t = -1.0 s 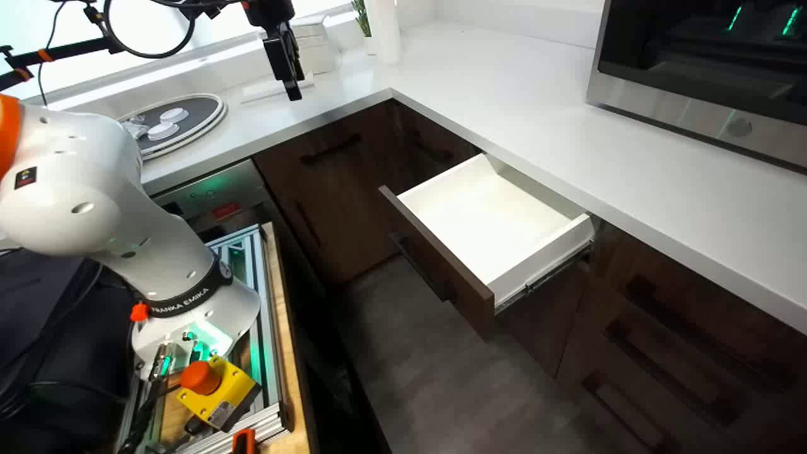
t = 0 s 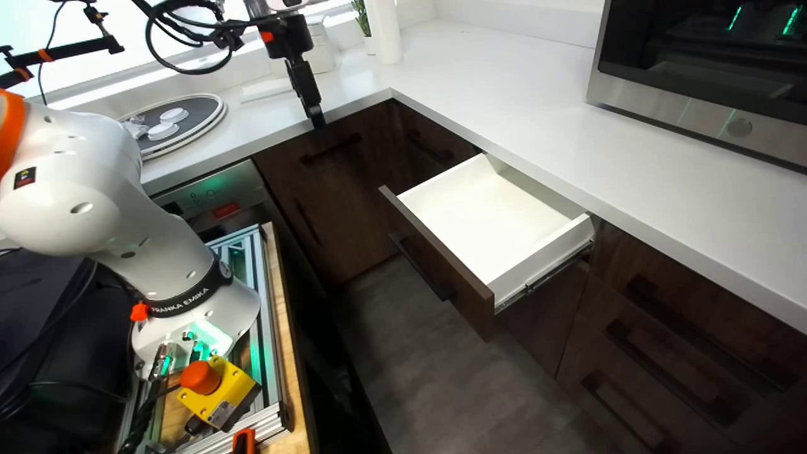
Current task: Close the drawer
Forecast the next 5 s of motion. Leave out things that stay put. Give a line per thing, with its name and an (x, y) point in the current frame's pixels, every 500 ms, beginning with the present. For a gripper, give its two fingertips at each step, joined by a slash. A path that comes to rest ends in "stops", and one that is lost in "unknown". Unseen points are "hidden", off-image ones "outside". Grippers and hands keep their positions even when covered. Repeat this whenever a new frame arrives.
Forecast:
wooden drawer with white interior: (482, 240) (482, 240) (482, 240) (482, 240) (482, 240) (482, 240) (485, 238) (501, 230) (516, 221) (528, 215) (542, 207)
gripper: (322, 127)/(314, 117) (373, 146)/(356, 135) (396, 195)/(378, 177) (400, 197)/(381, 182) (396, 209)/(378, 194) (387, 224)/(379, 217) (403, 225)/(403, 225) (419, 216)/(419, 216) (437, 205)/(436, 205) (439, 206)/(439, 206) (454, 203)/(454, 203)

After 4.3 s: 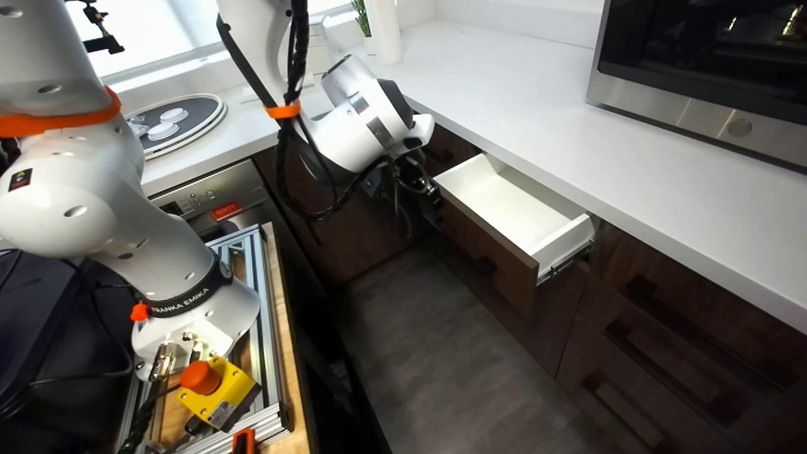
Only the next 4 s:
wooden drawer with white interior: (522, 218) (535, 211) (549, 204) (562, 196) (569, 192) (576, 188) stops
gripper: (438, 206)/(438, 206) (447, 206)/(447, 206) (465, 197)/(465, 197) (485, 187)/(485, 187) (503, 188)/(503, 188) (509, 189)/(509, 189) (518, 187)/(518, 187) (516, 190)/(516, 190) (478, 182)/(476, 180)

